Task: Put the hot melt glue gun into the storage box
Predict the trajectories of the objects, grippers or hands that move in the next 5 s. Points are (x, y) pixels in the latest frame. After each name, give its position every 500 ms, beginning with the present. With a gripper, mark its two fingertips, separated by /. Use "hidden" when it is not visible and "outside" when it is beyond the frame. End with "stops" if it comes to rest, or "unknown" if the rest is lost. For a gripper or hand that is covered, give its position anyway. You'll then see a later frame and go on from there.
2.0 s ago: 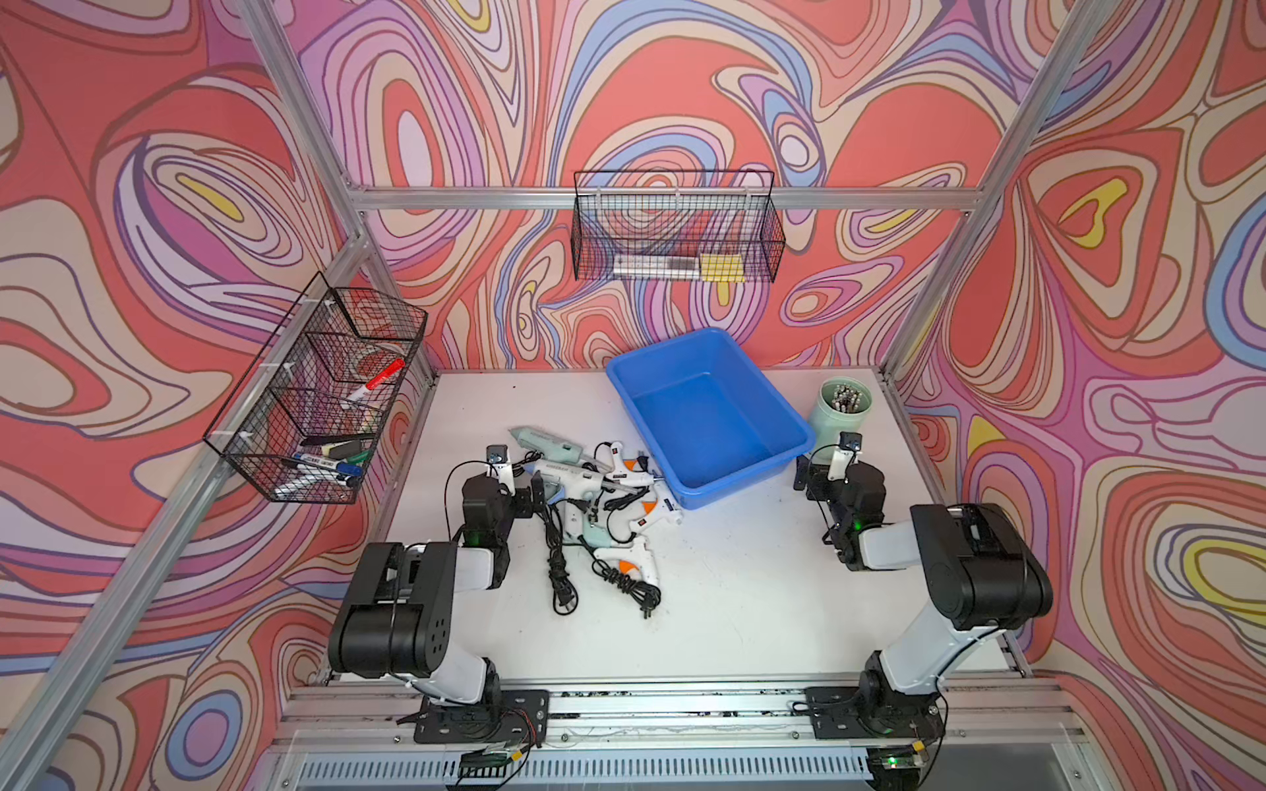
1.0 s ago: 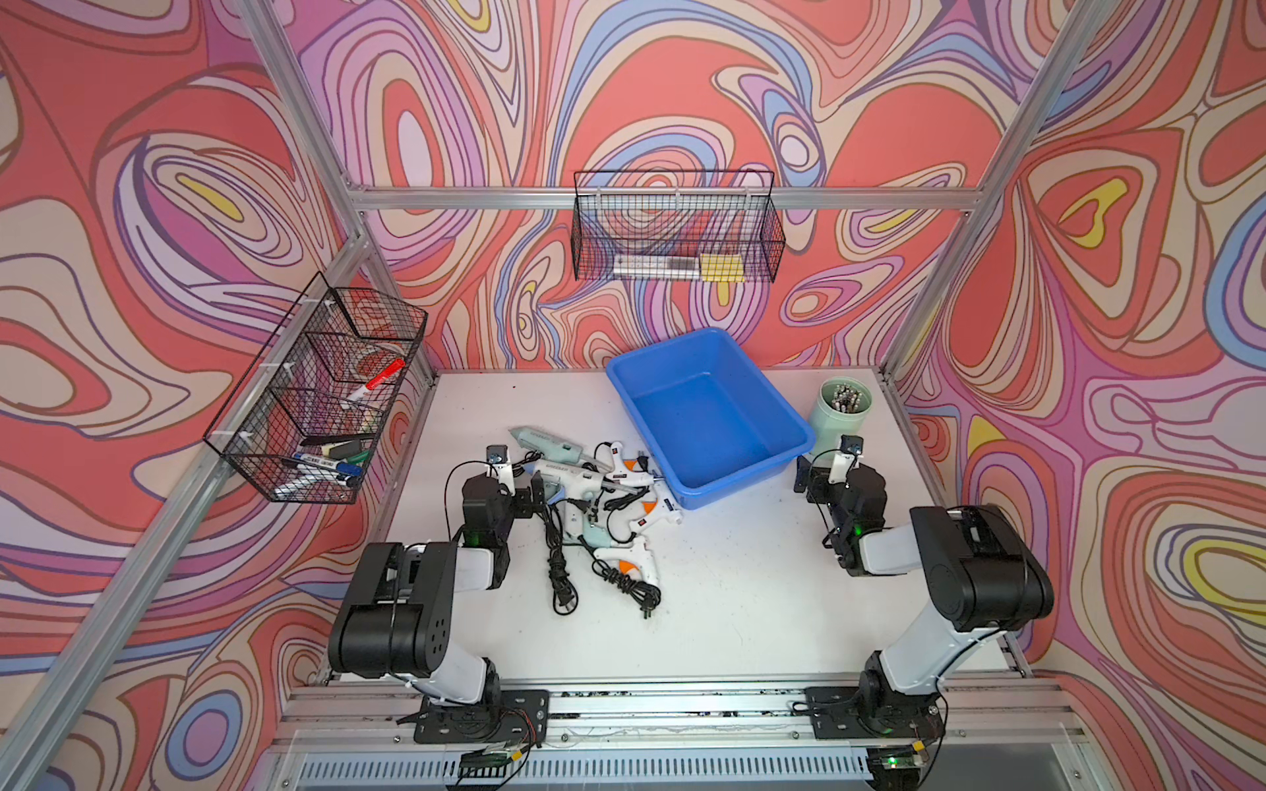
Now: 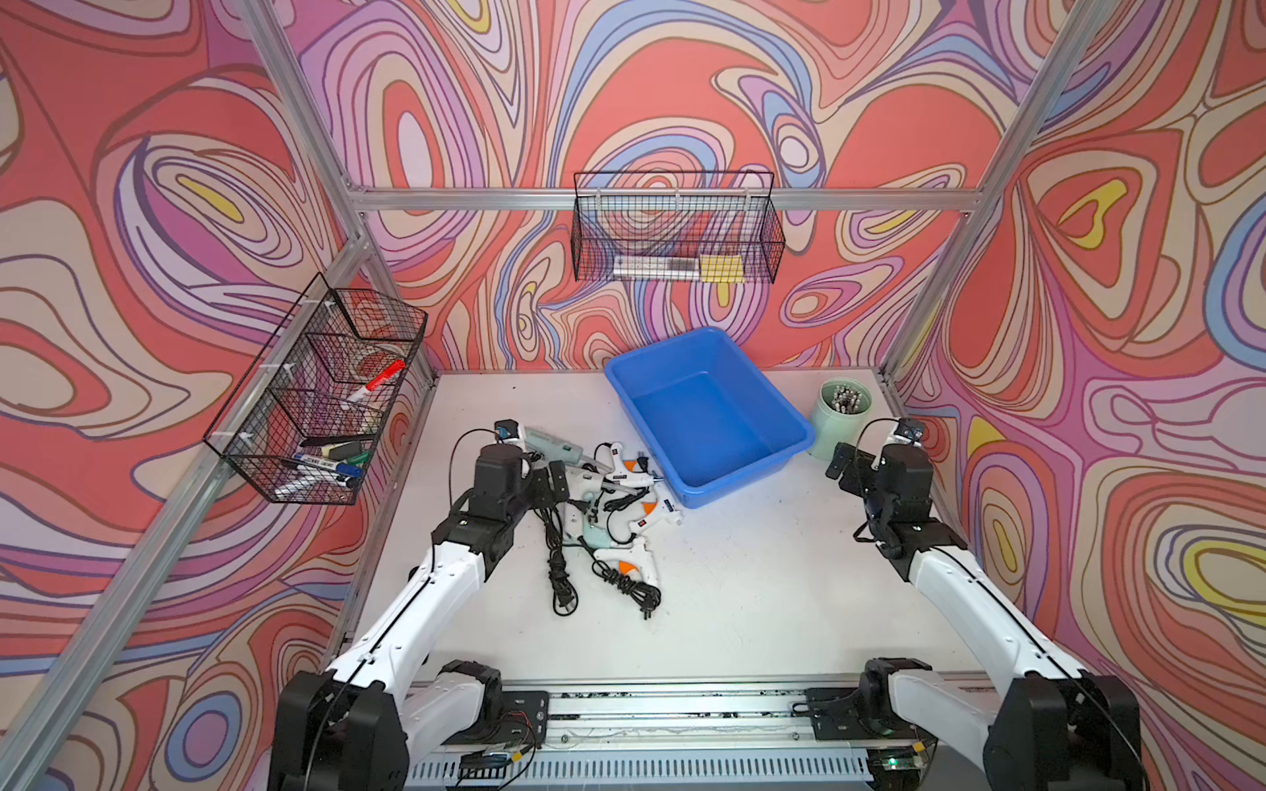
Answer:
large white glue gun: (574, 484) (574, 484) (574, 484) (574, 484) (578, 471) (607, 443) (634, 431) (645, 425) (646, 420) (679, 333) (749, 306)
robot's left gripper: (514, 473)/(563, 467) (552, 518)/(589, 518) (563, 522)/(588, 522) (569, 515)/(588, 515) (568, 504)/(587, 504) (592, 482)/(610, 487) (622, 468)/(638, 477) (630, 460)/(646, 470) (616, 444)/(656, 469) (556, 418)/(609, 435) (520, 459)/(576, 457)
robot's right gripper: (839, 446)/(890, 466) (838, 446)/(888, 468) (833, 449)/(885, 470) (834, 448)/(886, 469) (814, 429)/(867, 445) (722, 404)/(753, 409) (668, 412)/(685, 419) (639, 432)/(650, 436) (640, 433)/(651, 437) (667, 325)/(683, 326) (748, 317)/(769, 323)

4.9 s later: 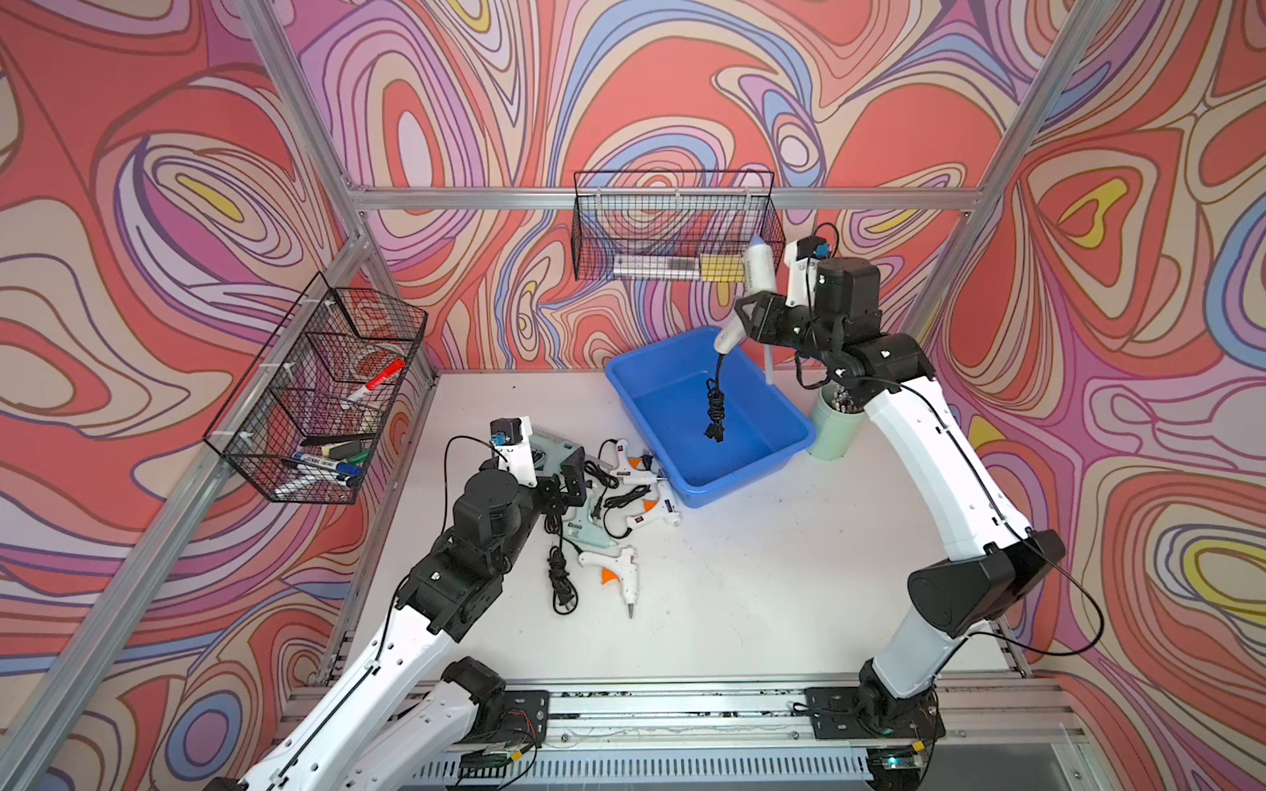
large white glue gun: (754, 297) (730, 345) (722, 405) (720, 415) (712, 423) stops
robot's left gripper: (527, 450)/(582, 450) (511, 490)/(565, 480) (511, 498)/(565, 486) (512, 502)/(565, 489) (517, 504)/(566, 491) (557, 537)/(596, 534) (585, 579)/(616, 584) (607, 596)/(639, 600) (617, 593)/(645, 595) (614, 590)/(628, 591) (623, 550)/(639, 553)
robot's right gripper: (739, 305)/(761, 310) (715, 351)/(729, 360) (713, 404)/(726, 416) (714, 412)/(733, 425) (722, 417)/(750, 433) (721, 386)/(767, 400) (737, 407)/(787, 417) (741, 411)/(793, 421) (745, 409)/(796, 419) (743, 409)/(794, 418) (717, 427)/(762, 434)

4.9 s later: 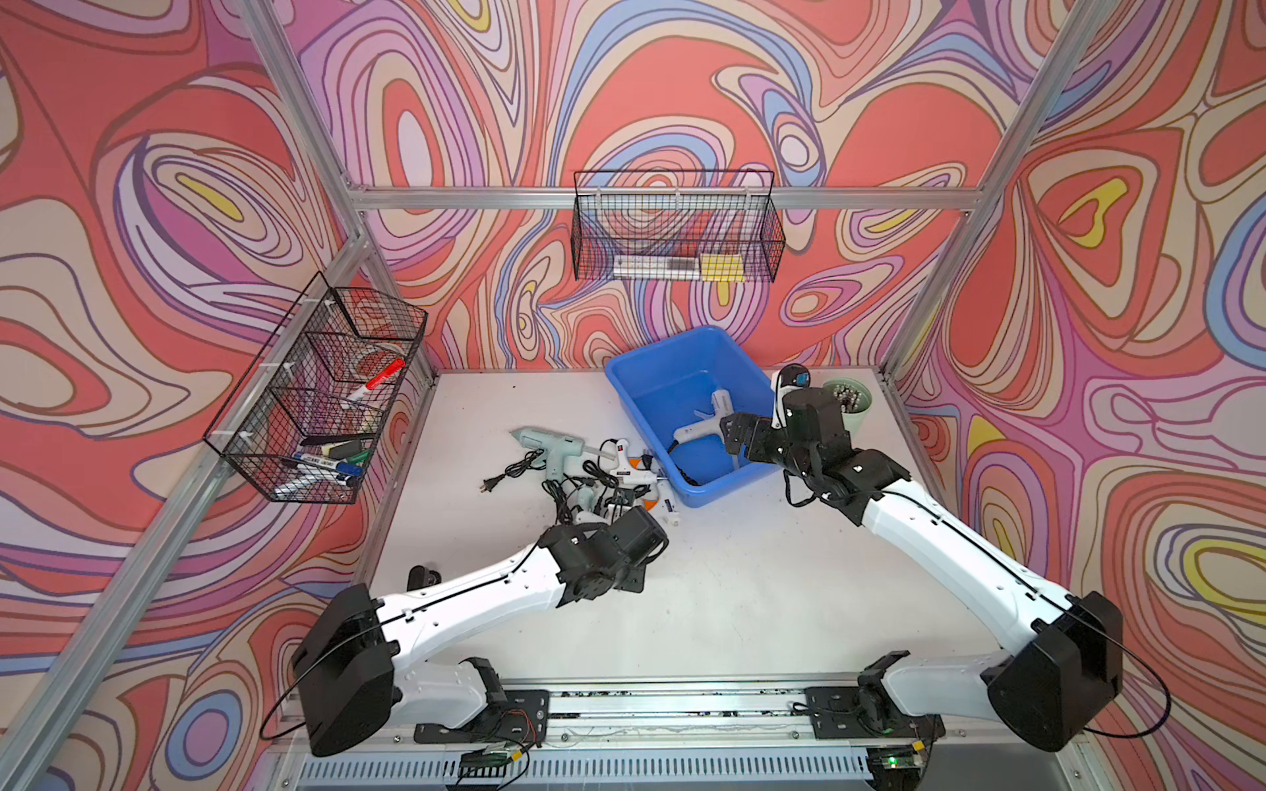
small white glue gun with orange trigger: hidden hidden (663, 473) (667, 469) (665, 457) (672, 432) (678, 407) (685, 399) (692, 416) (699, 434) (700, 437)
robot's left gripper: (617, 560)/(633, 563) (649, 526)/(664, 533) (663, 494)/(678, 502) (662, 488)/(677, 496) (646, 468)/(692, 489) (583, 477)/(637, 488) (560, 496)/(616, 496) (554, 505)/(609, 503) (542, 511)/(597, 502) (537, 525)/(591, 515) (536, 546)/(585, 537)
robot's right gripper: (723, 423)/(770, 430) (685, 439)/(714, 448) (667, 454)/(688, 463) (659, 458)/(668, 462) (658, 443)/(665, 445) (672, 365)/(681, 366) (686, 363)/(696, 366) (690, 386)/(697, 391) (696, 406)/(704, 411) (702, 414)/(723, 426) (708, 394)/(749, 410)

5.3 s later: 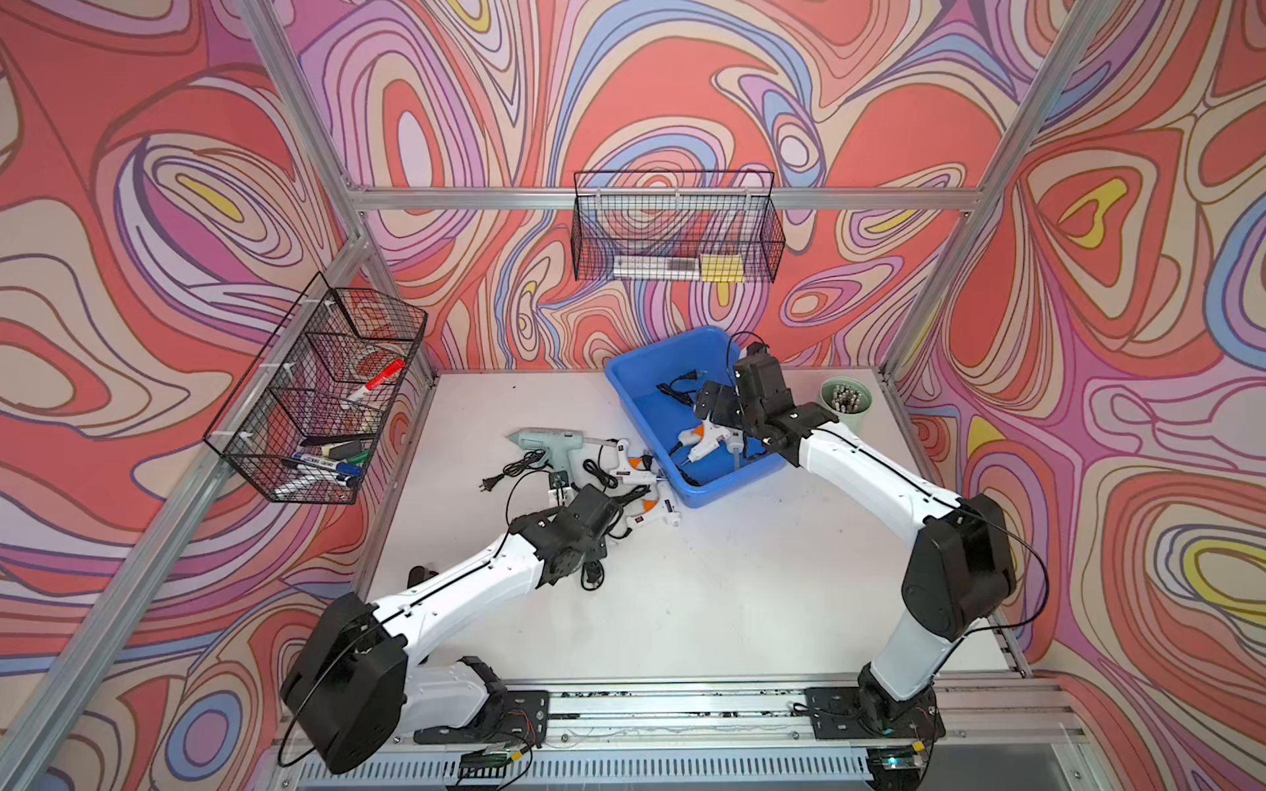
large mint-green glue gun: (552, 447) (552, 447) (552, 447) (551, 436) (550, 425) (581, 420) (615, 410) (633, 401) (642, 397) (682, 365) (771, 303)
robot's left gripper: (551, 541)/(590, 533) (552, 478)/(580, 468) (549, 468)/(574, 459) (557, 476)/(574, 471) (557, 470)/(574, 466) (569, 447)/(587, 445) (605, 447)/(619, 452) (629, 447)/(641, 456) (624, 436)/(650, 459) (610, 426)/(643, 458) (584, 427)/(626, 448)
robot's right gripper: (699, 396)/(745, 407) (712, 418)/(761, 427) (721, 420)/(770, 430) (718, 422)/(767, 431) (715, 423)/(765, 432) (688, 417)/(735, 423) (648, 393)/(684, 393) (637, 415)/(663, 416) (639, 416)/(655, 418) (688, 349)/(705, 353) (767, 308)/(785, 316)

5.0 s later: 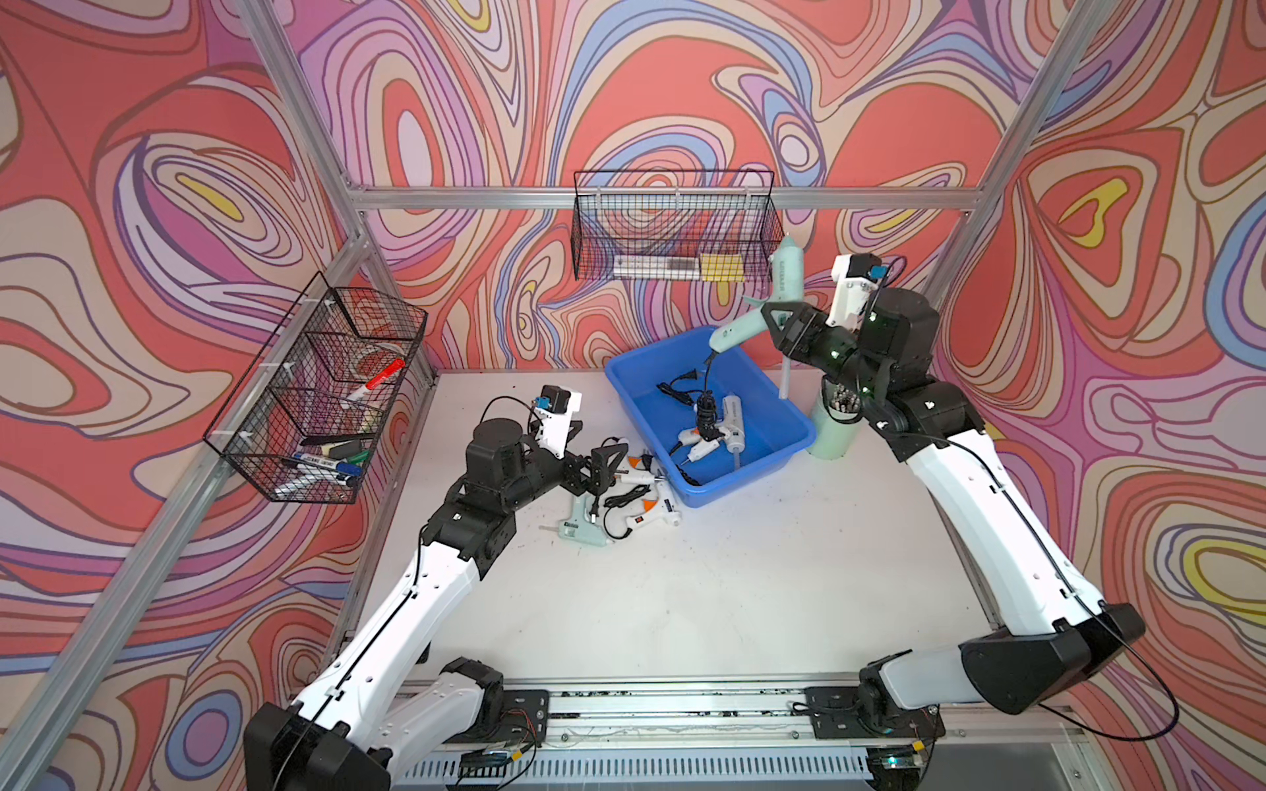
large mint-green glue gun: (772, 303) (742, 338) (721, 359) (702, 379) (690, 395) stops
robot's left gripper: (584, 427)/(626, 448) (563, 442)/(609, 452) (544, 446)/(593, 449) (543, 447)/(592, 449) (542, 449)/(591, 452) (533, 472)/(582, 471) (548, 505)/(578, 502) (561, 497)/(586, 495) (564, 500)/(593, 498) (562, 498)/(589, 497) (570, 496)/(579, 495)
robot's right gripper: (767, 308)/(785, 316) (739, 338)/(756, 348) (714, 352)/(729, 362) (702, 376)/(716, 385) (702, 387)/(728, 402) (720, 372)/(757, 387) (730, 382)/(778, 396) (747, 396)/(798, 410) stops

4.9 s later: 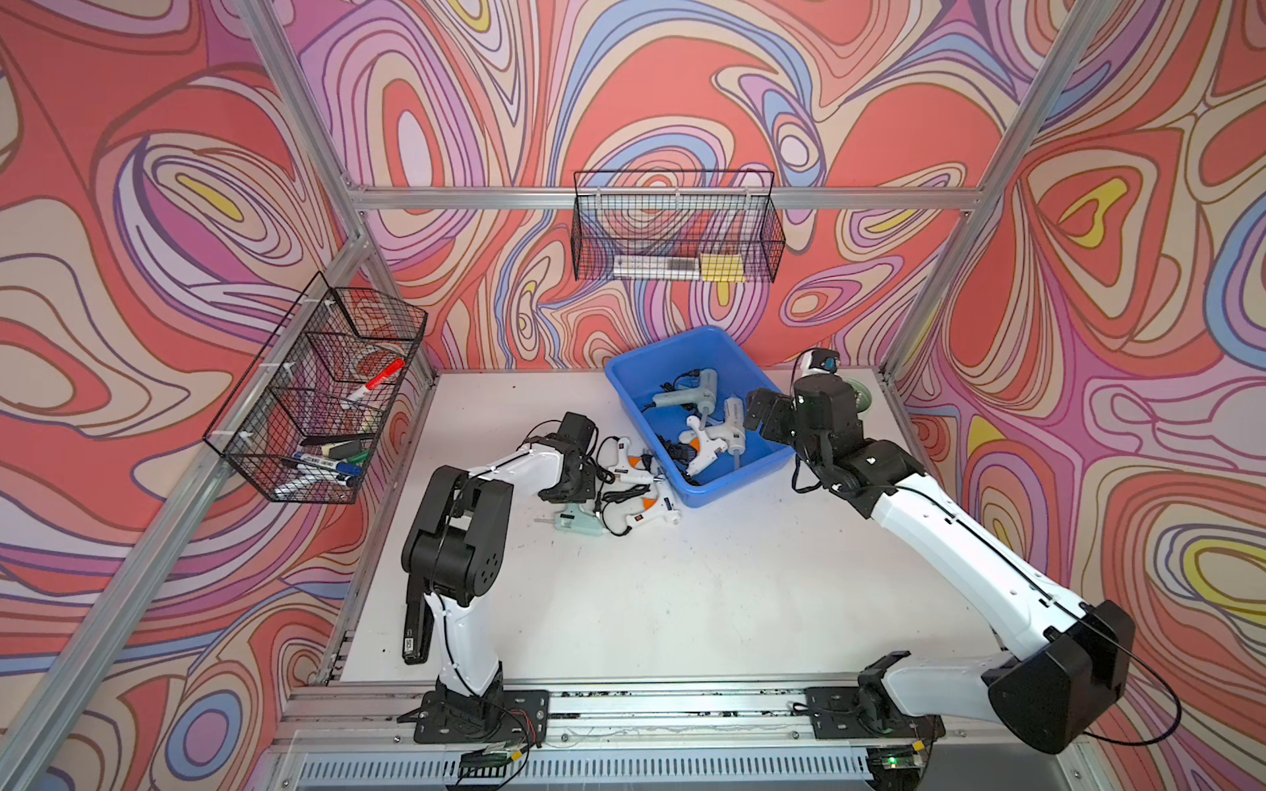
small mint-green glue gun: (576, 518) (572, 520) (574, 511) (577, 502) (580, 494) (585, 478) (604, 409) (681, 361) (695, 365) (678, 381) (677, 403)
robot's left gripper: (570, 495)/(579, 495) (559, 496)/(571, 495) (558, 477)/(571, 475) (570, 472)/(582, 469) (572, 463)/(585, 460) (557, 460)/(600, 446) (516, 431)/(566, 415) (519, 451)/(569, 435) (537, 479)/(584, 463) (540, 486)/(586, 470) (541, 489)/(587, 472)
robot's right gripper: (750, 396)/(801, 410) (691, 429)/(740, 431) (621, 470)/(652, 471) (587, 495)/(609, 497) (583, 496)/(595, 497) (590, 496)/(598, 497) (608, 426)/(616, 424) (684, 370)/(694, 371) (700, 382)/(711, 385) (676, 396)/(685, 399) (676, 431)/(685, 435)

